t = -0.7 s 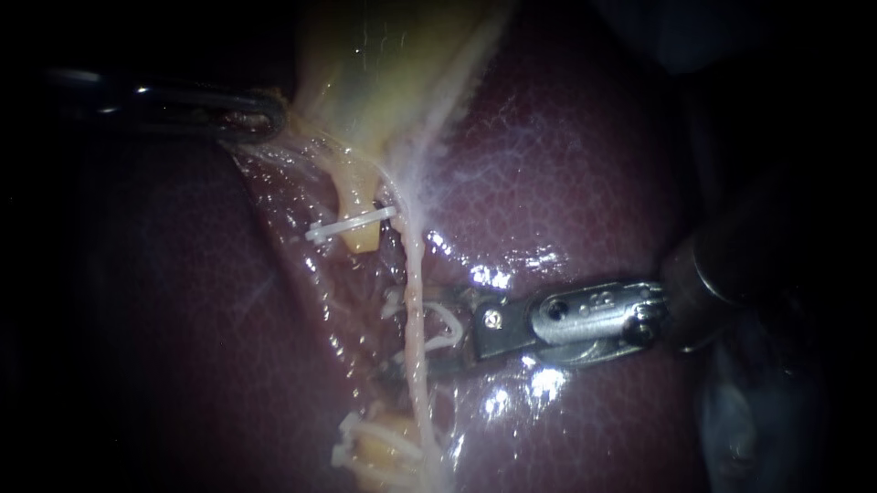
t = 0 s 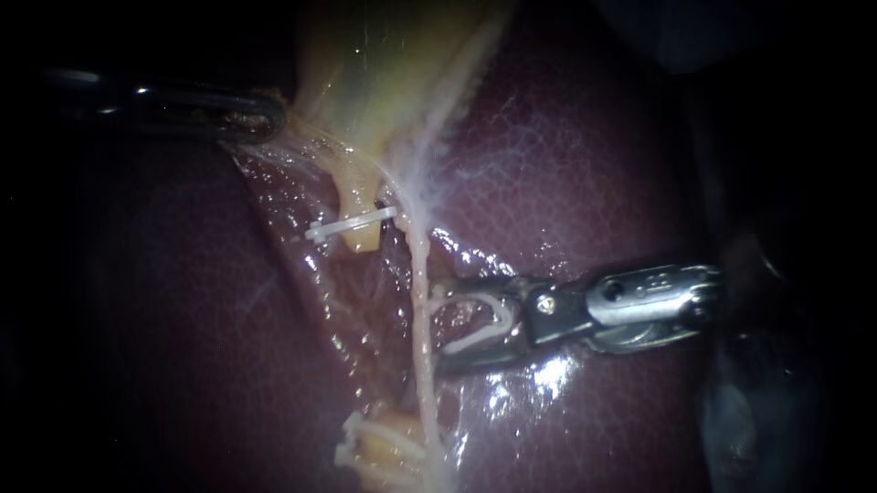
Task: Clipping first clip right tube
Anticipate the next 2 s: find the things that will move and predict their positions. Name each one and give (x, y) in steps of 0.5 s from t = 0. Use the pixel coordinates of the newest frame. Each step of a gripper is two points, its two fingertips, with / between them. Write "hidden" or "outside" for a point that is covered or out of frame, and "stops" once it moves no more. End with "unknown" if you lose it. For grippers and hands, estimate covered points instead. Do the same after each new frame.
white surgical clip: (476, 320) (494, 322) (477, 337) (435, 367) (411, 384)
right gripper: (432, 288)/(421, 367) (453, 295)/(443, 365) (437, 315)/(427, 374) (394, 348)/(388, 405) (369, 370)/(371, 426)

